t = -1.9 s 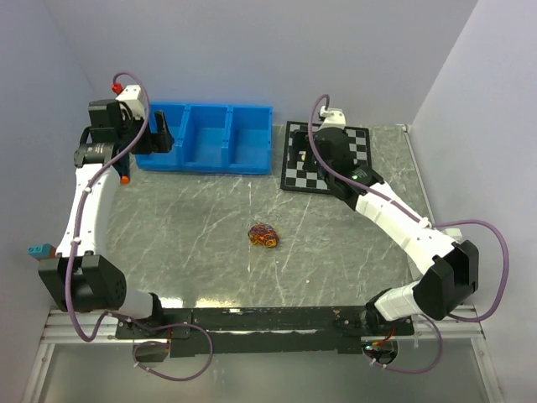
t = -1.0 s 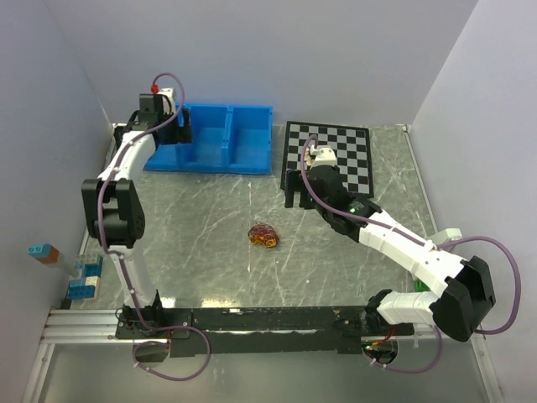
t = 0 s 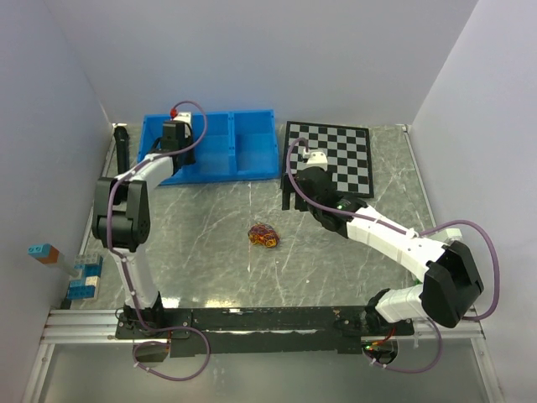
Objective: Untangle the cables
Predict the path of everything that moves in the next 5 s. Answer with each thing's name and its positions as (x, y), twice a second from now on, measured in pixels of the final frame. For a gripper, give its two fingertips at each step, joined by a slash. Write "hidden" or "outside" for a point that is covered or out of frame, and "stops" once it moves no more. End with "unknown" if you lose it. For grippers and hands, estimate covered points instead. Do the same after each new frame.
blue three-compartment bin: (208, 148) (208, 171) (213, 193) (224, 204) (235, 215) (239, 216) (241, 216) stops
multicoloured cable tangle: (263, 235) (263, 235) (263, 247) (263, 263) (263, 280) stops
thin dark cable: (263, 233) (263, 233) (263, 244) (263, 261) (263, 277) stops
thin red cable: (263, 235) (263, 235) (263, 247) (263, 263) (263, 280) stops
robot's left gripper: (185, 157)/(192, 157) (183, 179)/(190, 179) (186, 201)/(193, 202) (192, 214)/(199, 217) (201, 220)/(219, 234) (190, 188)/(213, 202) (157, 186)/(180, 192) (166, 206)/(184, 213) (169, 213)/(189, 225) (156, 194)/(181, 209) (200, 222)/(213, 247)
robot's right gripper: (285, 196)/(312, 194) (289, 202)/(315, 202) (288, 197)/(314, 199) (289, 207)/(309, 209) (309, 217)/(315, 217) (313, 205)/(321, 204) (312, 205)/(323, 204) (310, 205)/(323, 204) (305, 199)/(324, 199) (298, 204)/(323, 203) (277, 271)/(292, 262)

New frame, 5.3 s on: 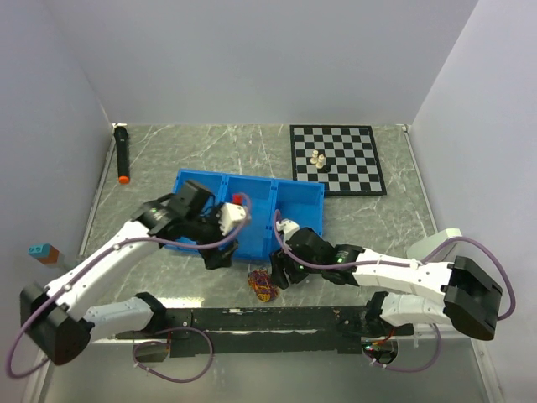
multicoloured cable tangle: (263, 285) (263, 285) (263, 285) (263, 284) (263, 283) (262, 284) (261, 284) (257, 282) (243, 280) (234, 279) (231, 279)
thin dark cable: (263, 281) (263, 281) (263, 281) (263, 281) (262, 281) (260, 281) (258, 281) (253, 277) (239, 276) (230, 276) (227, 276)
thin red cable: (263, 285) (263, 285) (263, 285) (263, 284) (263, 283) (262, 284) (261, 284) (257, 282) (243, 280) (234, 279) (231, 279)
robot's left gripper: (224, 239)/(231, 264) (250, 262)/(254, 284) (257, 267)/(261, 279) (257, 274)/(257, 274) (254, 275)/(254, 275) (251, 277)/(251, 277) (253, 270)/(253, 270) (239, 262)/(239, 262) (222, 261)/(222, 261) (221, 268)/(221, 268) (216, 270)/(216, 270)
robot's right gripper: (270, 280)/(284, 271) (280, 280)/(288, 275) (287, 276)/(295, 272) (287, 278)/(296, 274) (277, 285)/(288, 278) (270, 278)/(278, 273) (271, 272)/(271, 272) (283, 275)/(284, 274) (263, 285)/(277, 275) (248, 286)/(259, 275) (234, 286)/(243, 277)

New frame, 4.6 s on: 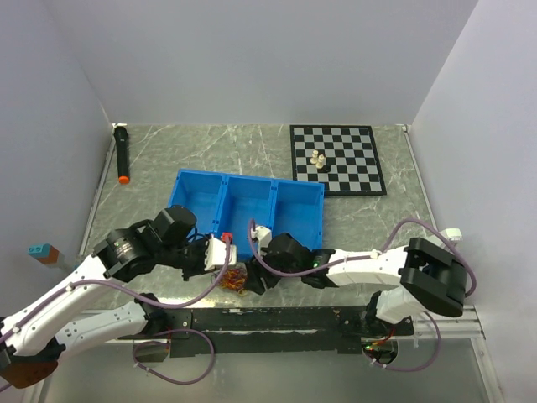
multicoloured cable tangle: (232, 279) (230, 279) (244, 282) (271, 287) (273, 283) (267, 285) stops
thin dark cable: (229, 276) (226, 276) (234, 274) (248, 271) (183, 226) (108, 187) (49, 157) (82, 166) (177, 270) stops
thin red cable: (232, 279) (230, 279) (244, 282) (270, 287) (271, 283) (266, 285) (262, 286) stops
robot's left gripper: (219, 269)/(219, 269) (216, 270)/(216, 270) (206, 255)/(206, 255) (174, 224)/(174, 224) (77, 123)/(77, 123) outside outside outside (53, 12)/(74, 15) (199, 208)/(210, 238) (203, 260)/(197, 292)
robot's right gripper: (243, 286)/(254, 275) (232, 284)/(238, 278) (248, 281)/(248, 281) (285, 295)/(285, 295) (286, 297)/(286, 297) stops

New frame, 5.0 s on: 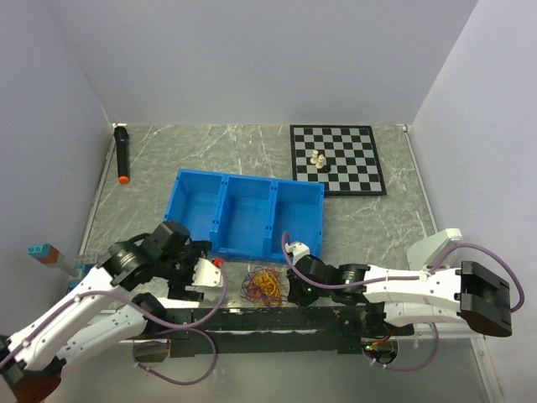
thin dark cable: (177, 270) (177, 270) (177, 270) (177, 270) (175, 261) (174, 265) (182, 269) (185, 272) (185, 273) (185, 273) (190, 269)
robot's left gripper: (202, 259)/(197, 291) (209, 273)/(202, 302) (206, 277)/(203, 295) (205, 278)/(205, 283) (202, 279)/(202, 279) (207, 180)/(207, 180) (191, 170)/(192, 174) (213, 258)/(205, 281) (225, 275)/(214, 302) (220, 278)/(214, 302) (219, 287)/(219, 287)

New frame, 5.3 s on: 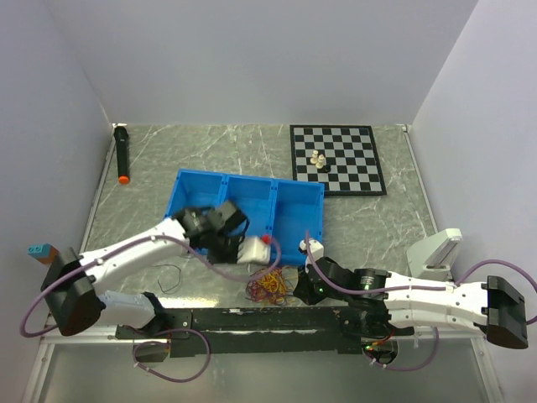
thin dark cable: (195, 265) (200, 161) (175, 128) (174, 126) (197, 169) (202, 200) (201, 218) (197, 227) stops
robot's left gripper: (227, 263)/(227, 263) (192, 137)/(192, 137) (175, 89)/(176, 90) (156, 76)/(157, 76) (185, 112)/(185, 112) (186, 154)/(186, 154) (188, 196)/(188, 196) (185, 194)/(200, 206) (204, 190)/(222, 218) (248, 258)/(251, 287) (256, 258)/(262, 279)
robot's right gripper: (295, 293)/(295, 292) (294, 294)/(294, 294) (293, 297)/(293, 297) (293, 296)/(293, 296) (293, 296)/(293, 296) (293, 295)/(293, 295) (294, 296)/(294, 296) (294, 297)/(294, 297) (293, 297)/(293, 297) (296, 295)/(296, 295) (292, 307)/(292, 307)

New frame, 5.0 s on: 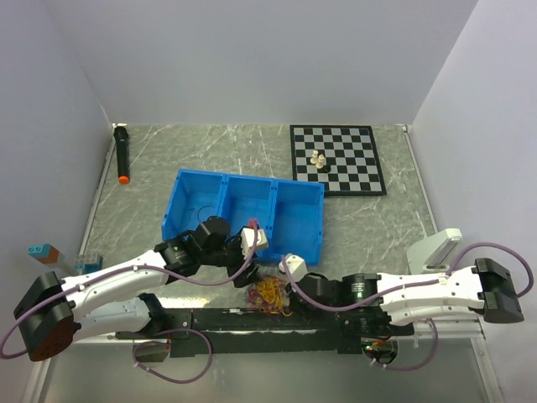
multicoloured cable tangle: (268, 296) (258, 305) (258, 303) (258, 303) (258, 301) (260, 290) (264, 286) (266, 285) (264, 290) stops
thin red cable: (263, 297) (254, 308) (254, 307) (254, 306) (254, 304) (255, 287) (250, 264) (223, 218) (174, 156) (160, 113) (231, 128)
robot's left gripper: (257, 258)/(262, 279) (261, 265)/(263, 288) (257, 273)/(257, 287) (255, 281)/(255, 292) (255, 278)/(255, 278) (251, 245)/(251, 245) (224, 229)/(224, 229) (177, 145)/(177, 145) (92, 61)/(92, 61) (119, 35)/(119, 35) (195, 81)/(195, 81)
robot's right gripper: (290, 307)/(290, 307) (282, 301)/(282, 301) (282, 300)/(282, 300) (283, 298)/(283, 298) (283, 298)/(283, 298) (284, 299)/(284, 299) (289, 298)/(289, 298) (295, 303)/(295, 303) (296, 306)/(296, 306) (296, 307)/(296, 307) (296, 303)/(296, 303)

